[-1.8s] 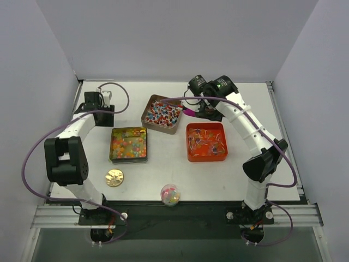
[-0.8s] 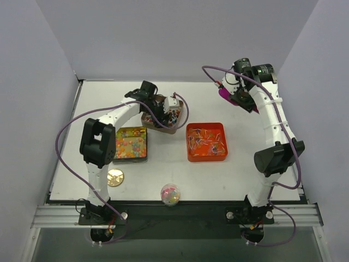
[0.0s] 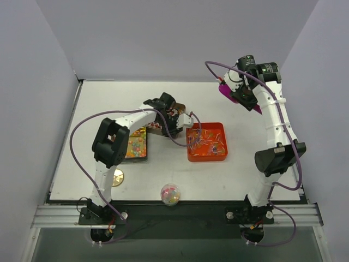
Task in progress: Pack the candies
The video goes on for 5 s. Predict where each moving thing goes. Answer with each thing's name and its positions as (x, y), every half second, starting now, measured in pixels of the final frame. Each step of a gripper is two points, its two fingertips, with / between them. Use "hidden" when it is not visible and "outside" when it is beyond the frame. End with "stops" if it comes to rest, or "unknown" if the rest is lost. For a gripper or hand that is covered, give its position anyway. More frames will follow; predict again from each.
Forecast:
magenta plastic scoop: (238, 98) (237, 97) (235, 97) (235, 97) (233, 101) (204, 117) (189, 121) (181, 118) (177, 118) (178, 119) (181, 119)
beige tin of lollipops: (166, 118) (167, 122) (170, 128) (167, 143) (170, 150) stops
left gripper: (178, 133)/(172, 136) (181, 136)/(176, 140) (187, 141)/(183, 145) (187, 156)/(181, 161) (196, 156)/(181, 167) (169, 126)/(163, 131) (158, 112)/(157, 115) (159, 113)/(157, 116) (159, 116)/(158, 119) (161, 119)/(159, 122) (154, 117)/(151, 120)
right gripper: (254, 104)/(250, 111) (254, 103)/(250, 110) (251, 104)/(248, 110) (251, 104)/(248, 110) (250, 107)/(246, 113) (222, 118)/(220, 124) (206, 120)/(206, 125) (197, 116)/(197, 122) (193, 116)/(193, 122) (199, 118)/(199, 124) (199, 116)/(200, 122)

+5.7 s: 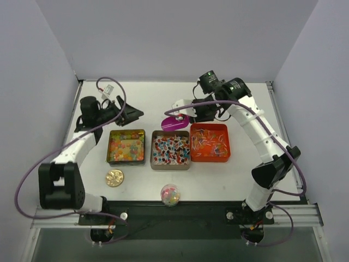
magenta plastic scoop: (185, 119) (188, 125) (188, 127) (187, 131) (185, 137) (181, 143) (177, 147) (173, 148) (171, 149) (171, 146) (173, 142)
left gripper: (144, 113)/(139, 118) (144, 151)/(142, 154) (146, 166)/(145, 169) (148, 167)/(147, 169) (150, 169)/(149, 171) (152, 170)/(151, 172) (154, 169)/(153, 171) (156, 166)/(155, 169) (157, 166)/(156, 169) (158, 165)/(157, 167) (152, 153)/(150, 155)
right gripper: (200, 114)/(202, 120) (192, 117)/(196, 120) (188, 117)/(194, 119) (186, 122)/(192, 124) (185, 129)/(191, 131) (181, 135)/(187, 139) (178, 140)/(183, 144) (176, 142)/(180, 147) (177, 143)/(181, 148) (181, 138)/(184, 144) (186, 136)/(189, 142)

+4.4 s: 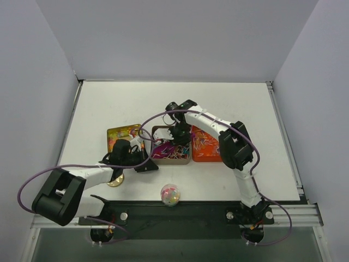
magenta plastic scoop: (171, 146) (171, 144) (179, 137) (186, 145) (193, 167) (189, 173) (185, 178) (186, 170) (191, 151) (189, 131) (182, 122)
clear round candy jar: (170, 195) (170, 195) (170, 195) (170, 195) (170, 195) (171, 193) (171, 191) (174, 187) (177, 181) stops
left gripper: (159, 167)/(158, 169) (155, 158)/(154, 160) (142, 137)/(140, 140) (136, 132)/(135, 135) (135, 135)/(133, 137) (135, 141)/(133, 144) (135, 148)/(133, 151) (136, 152)/(134, 154) (138, 153)/(136, 156) (139, 158)/(137, 160) (141, 161)/(139, 163)
right gripper: (181, 139)/(184, 145) (184, 136)/(186, 142) (193, 133)/(195, 139) (203, 140)/(205, 146) (205, 159)/(208, 165) (198, 165)/(202, 170) (190, 170)/(195, 175) (189, 163)/(194, 167) (192, 144)/(198, 148) (191, 124)/(195, 127) (183, 114)/(188, 118)

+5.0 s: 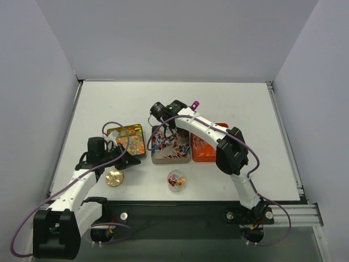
magenta plastic scoop: (181, 122) (177, 127) (172, 133) (172, 139) (175, 147) (175, 152) (176, 153) (175, 149) (176, 148) (182, 147) (189, 148)
beige tin of lollipops: (171, 145) (171, 144) (171, 144) (173, 144) (173, 146) (174, 149) (178, 155) (176, 154) stops
orange tray of lollipops: (212, 142) (212, 142) (212, 142) (213, 142) (215, 142) (215, 142) (216, 142) (217, 142) stops
left gripper: (141, 162)/(140, 164) (146, 165)/(145, 167) (149, 168)/(148, 170) (155, 157)/(154, 159) (156, 156)/(154, 158) (157, 156)/(156, 159) (159, 153)/(157, 155) (158, 146)/(157, 149) (149, 135)/(148, 138) (135, 123)/(134, 126) (134, 125)/(132, 127)
right gripper: (182, 115)/(187, 118) (178, 119)/(183, 123) (173, 127)/(177, 131) (174, 134)/(178, 138) (177, 141)/(181, 145) (180, 144)/(185, 149) (183, 144)/(187, 148) (186, 140)/(190, 145) (190, 140)/(193, 146) (198, 143)/(199, 149) (204, 143)/(206, 149)

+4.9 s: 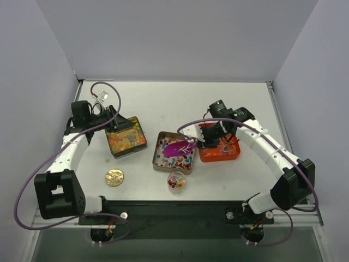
magenta plastic scoop: (188, 146) (193, 158) (196, 166) (197, 151) (196, 138) (192, 145) (191, 149) (183, 153) (178, 157) (172, 158) (166, 156)
beige tin of lollipops: (174, 153) (174, 153) (174, 153) (175, 153) (176, 153) (179, 155) (179, 156) (180, 157) (179, 157) (173, 157) (167, 157)
left gripper: (135, 123)/(133, 126) (133, 131)/(132, 134) (133, 138)/(131, 140) (136, 149)/(135, 151) (139, 159)/(138, 162) (139, 159)/(138, 161) (139, 160)/(138, 162) (139, 160)/(138, 162) (139, 160)/(137, 162) (138, 160)/(136, 162) (136, 157)/(135, 160)
right gripper: (204, 141)/(206, 147) (205, 151)/(208, 156) (204, 157)/(208, 162) (200, 143)/(205, 146) (195, 130)/(201, 131) (189, 138)/(195, 138) (189, 143)/(195, 143) (182, 146)/(188, 148) (179, 150)/(185, 154) (177, 151)/(181, 156) (179, 149)/(182, 155)

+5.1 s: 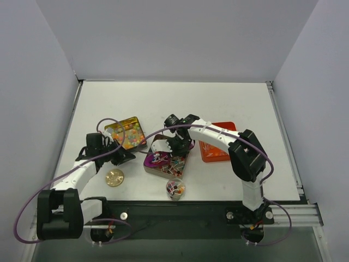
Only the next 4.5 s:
magenta plastic scoop: (166, 156) (169, 151) (189, 156) (193, 172) (191, 174) (196, 169) (241, 136) (253, 124) (250, 126) (250, 126)
left gripper: (136, 156)/(135, 159) (138, 149)/(136, 151) (138, 142)/(136, 145) (137, 139)/(136, 141) (136, 140)/(134, 143) (135, 140)/(134, 143) (136, 141)/(134, 143) (130, 138)/(128, 140) (124, 141)/(119, 144) (101, 151)/(87, 154)
right gripper: (180, 148)/(183, 154) (186, 145)/(188, 151) (204, 149)/(206, 154) (203, 163)/(207, 168) (197, 166)/(202, 171) (200, 161)/(205, 165) (244, 141)/(249, 140) (254, 133)/(261, 131) (247, 135)/(259, 133) (198, 143)/(210, 143)

